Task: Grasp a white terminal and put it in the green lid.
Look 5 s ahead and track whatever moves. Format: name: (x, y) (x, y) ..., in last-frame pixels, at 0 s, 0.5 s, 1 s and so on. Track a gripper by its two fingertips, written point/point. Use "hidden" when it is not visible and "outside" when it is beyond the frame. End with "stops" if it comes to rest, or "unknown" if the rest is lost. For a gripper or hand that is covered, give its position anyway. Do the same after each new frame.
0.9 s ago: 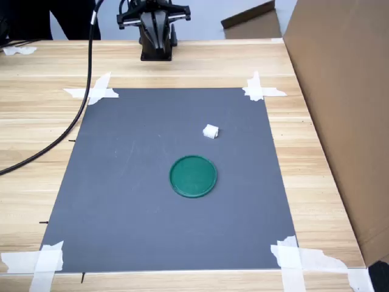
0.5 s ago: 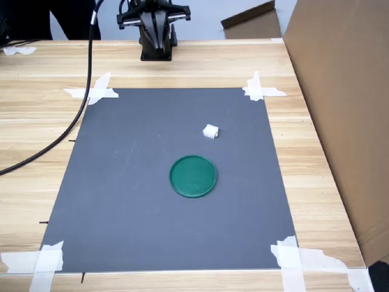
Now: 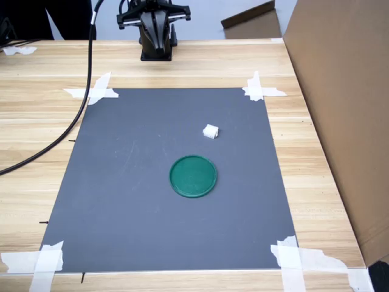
white terminal: (210, 131) (210, 131) (210, 131) (210, 131) (210, 131) (210, 131) (210, 131) (210, 131) (207, 130) (201, 129) (192, 133)
gripper: (162, 54)/(162, 54) (162, 55)/(162, 55) (174, 48)/(174, 48) (170, 49)/(164, 52) (184, 72)/(158, 84) (214, 86)/(198, 104) (212, 103)/(199, 121) (213, 112)/(203, 130) (217, 120)/(208, 137) (216, 116)/(210, 126) (196, 127)/(186, 137)

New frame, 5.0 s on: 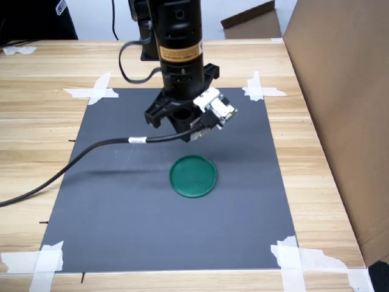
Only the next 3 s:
white terminal: (192, 133) (191, 160) (190, 171) stops
gripper: (196, 127)/(186, 137) (194, 157)/(183, 167) (200, 161)/(180, 180) (194, 135)/(157, 151) (160, 66)/(159, 66) (128, 25)/(128, 25) (139, 58)/(139, 58)

